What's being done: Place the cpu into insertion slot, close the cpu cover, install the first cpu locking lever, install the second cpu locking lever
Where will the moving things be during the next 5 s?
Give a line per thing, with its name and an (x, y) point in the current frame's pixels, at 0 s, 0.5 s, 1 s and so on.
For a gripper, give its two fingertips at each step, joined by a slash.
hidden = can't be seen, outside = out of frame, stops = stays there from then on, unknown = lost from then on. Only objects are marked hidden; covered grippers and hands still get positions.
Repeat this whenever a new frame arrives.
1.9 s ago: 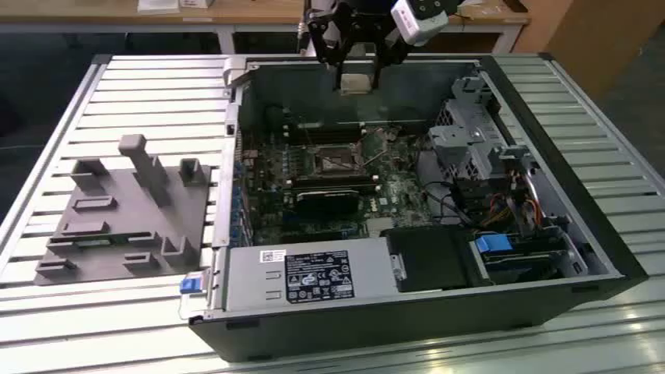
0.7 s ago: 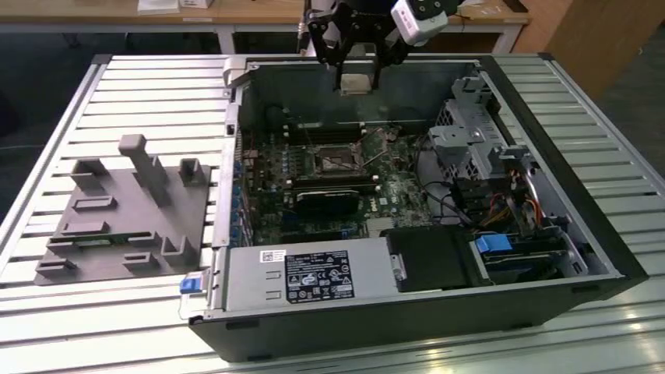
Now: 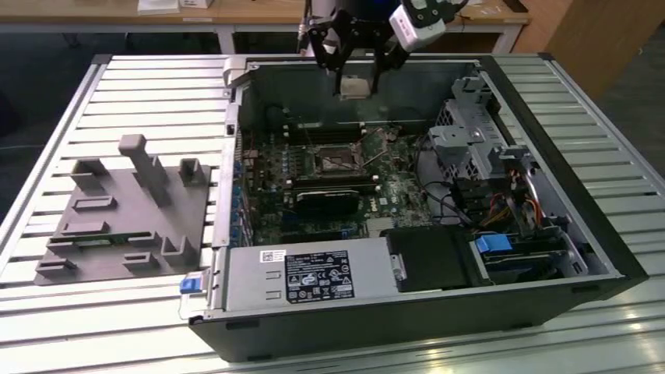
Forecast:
silver CPU chip: (354, 88) (354, 92) (353, 96) (352, 100) (352, 104) (351, 108) (351, 112) (351, 115) (351, 118) stops
gripper: (368, 99)/(339, 99) (367, 102)/(339, 103) (367, 106)/(339, 106) (366, 109)/(338, 110) (366, 113)/(338, 113) (365, 117)/(337, 117) (364, 121)/(337, 122) (364, 124)/(337, 124) (364, 126)/(337, 125) (365, 129)/(338, 126) (365, 131)/(339, 127)

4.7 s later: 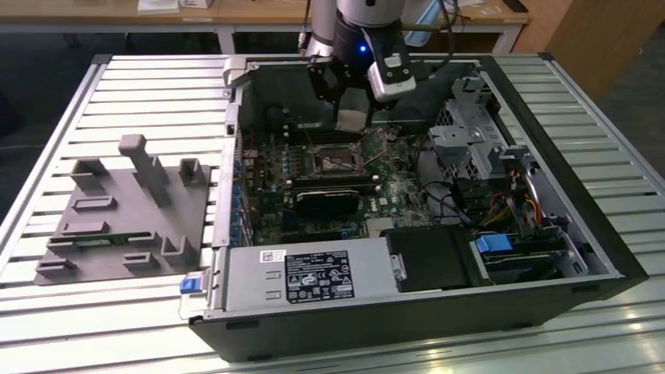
gripper: (365, 130)/(338, 126) (366, 132)/(339, 127) (366, 135)/(340, 128) (366, 137)/(341, 128) (366, 139)/(343, 129) (367, 141)/(344, 129) (367, 142)/(345, 129) (367, 144)/(347, 129) (366, 145)/(348, 130) stops

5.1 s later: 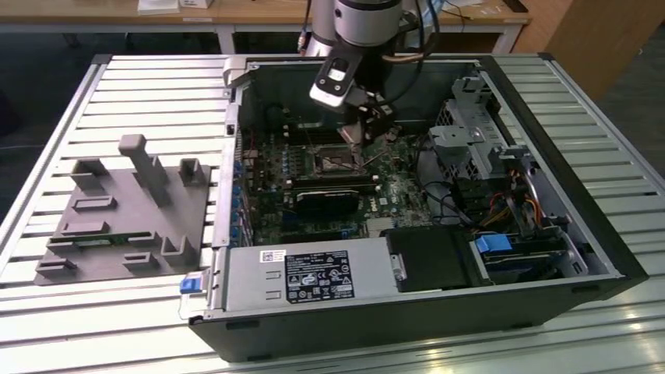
silver CPU chip: (352, 133) (353, 134) (353, 136) (353, 138) (350, 141) (348, 145) (346, 147) stops
gripper: (365, 150)/(352, 132) (365, 152)/(353, 134) (364, 154)/(354, 135) (363, 156)/(356, 137) (359, 159)/(353, 140) (354, 162)/(348, 143) (352, 164)/(347, 145) stops

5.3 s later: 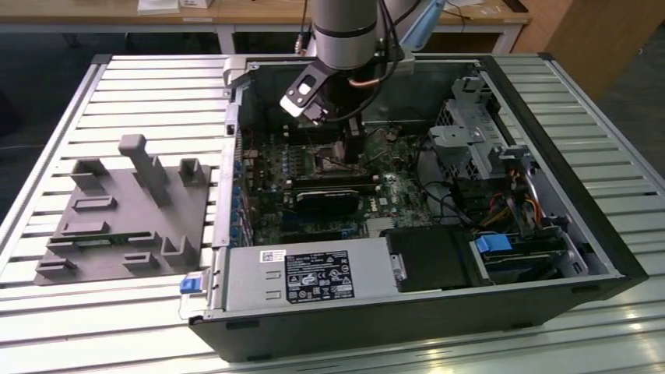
gripper: (351, 166)/(347, 148) (350, 167)/(347, 149) (348, 167)/(345, 149) (346, 167)/(343, 149) (345, 167)/(343, 149) (344, 168)/(341, 150) (341, 169)/(338, 151) stops

